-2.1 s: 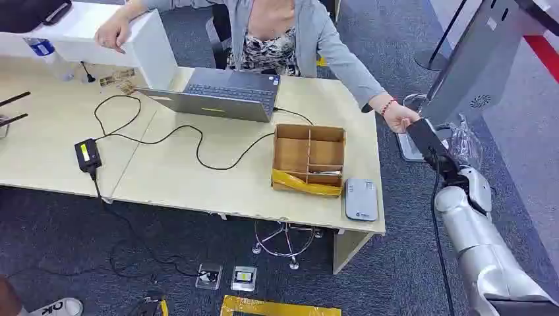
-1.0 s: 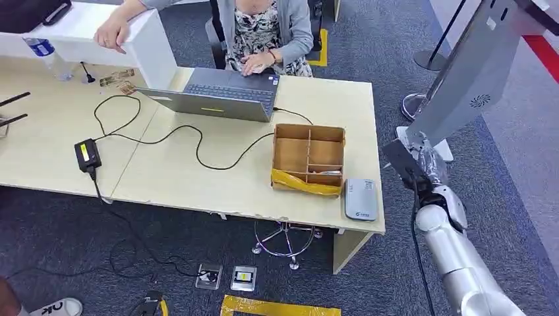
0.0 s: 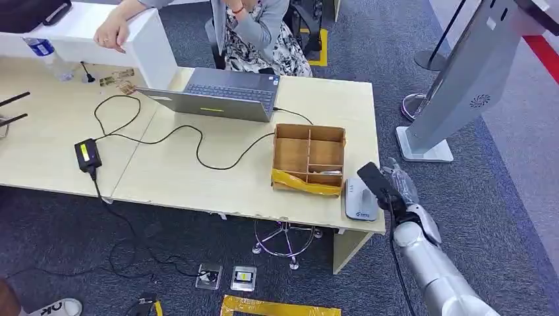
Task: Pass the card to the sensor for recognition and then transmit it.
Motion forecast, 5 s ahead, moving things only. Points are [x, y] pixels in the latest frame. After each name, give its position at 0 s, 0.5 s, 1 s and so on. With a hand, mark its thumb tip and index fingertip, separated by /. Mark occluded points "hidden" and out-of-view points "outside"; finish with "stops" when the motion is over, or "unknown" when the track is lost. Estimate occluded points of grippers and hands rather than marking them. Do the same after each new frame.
yellow patterned card: hidden hidden hidden hidden [360, 96] [350, 106] [341, 108] [337, 95] [339, 100] stops
robot hand: [376, 182]/[383, 169] [375, 182]/[382, 170] [374, 182]/[381, 172] [370, 148]/[377, 135] [365, 95]/[371, 77] [359, 103]/[367, 85] [358, 110]/[373, 89] [363, 113]/[384, 87] [375, 129]/[399, 94] [376, 153]/[403, 114] [377, 177]/[408, 134]
human hand on the right: [227, 2]/[233, 1] [233, 2]/[238, 1] [238, 3]/[243, 1] [261, 30]/[266, 30] [295, 72]/[302, 76] [328, 93]/[333, 99] [333, 106]/[340, 108] [324, 87]/[332, 92] [312, 82]/[321, 90] [294, 77]/[304, 84] [276, 71]/[287, 79]

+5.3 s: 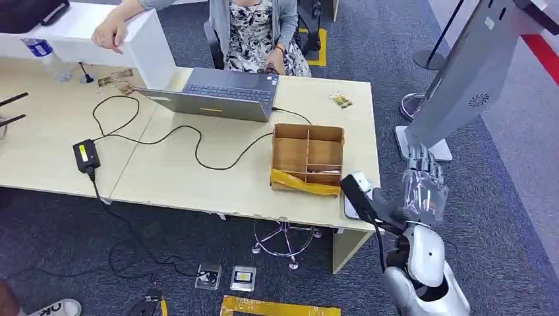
robot hand: [377, 191]/[411, 147] [353, 191]/[375, 141] [343, 193]/[360, 143] [323, 197]/[341, 148] [307, 192]/[322, 142] [305, 194]/[320, 147] [307, 193]/[319, 148] [310, 191]/[322, 148] [313, 188]/[324, 154] [315, 192]/[327, 156] [319, 189]/[328, 157]
human hand on the right: [266, 67]/[276, 75] [269, 67]/[278, 75] [265, 67]/[273, 74] [262, 69]/[271, 75] [268, 69]/[276, 75] [267, 68]/[274, 75] [264, 68]/[272, 75] [263, 68]/[272, 75] [263, 68]/[272, 75] [265, 67]/[275, 74] [296, 54]/[300, 63]

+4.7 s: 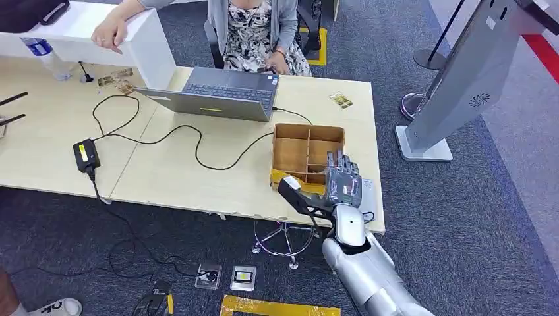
tan patterned card: [326, 173] [323, 175] [318, 179] [320, 171] [331, 150] [340, 131] [340, 119] [340, 107] [338, 98] [328, 97] [321, 97]
robot hand: [316, 196]/[329, 154] [321, 186]/[328, 162] [323, 180]/[328, 169] [327, 173]/[333, 160] [338, 152]/[345, 137] [347, 134]/[353, 116] [341, 125]/[351, 103] [335, 115]/[349, 90] [344, 110]/[361, 82] [406, 120]/[426, 97] [456, 129]/[478, 108]
human hand on the right: [266, 66]/[277, 73] [290, 55]/[293, 65] [285, 55]/[287, 66] [293, 55]/[298, 66] [301, 62]/[310, 73] [309, 69]/[320, 81] [319, 78]/[327, 89] [329, 87]/[334, 97] [329, 91]/[332, 99] [292, 72]/[296, 80] [263, 58]/[266, 65]

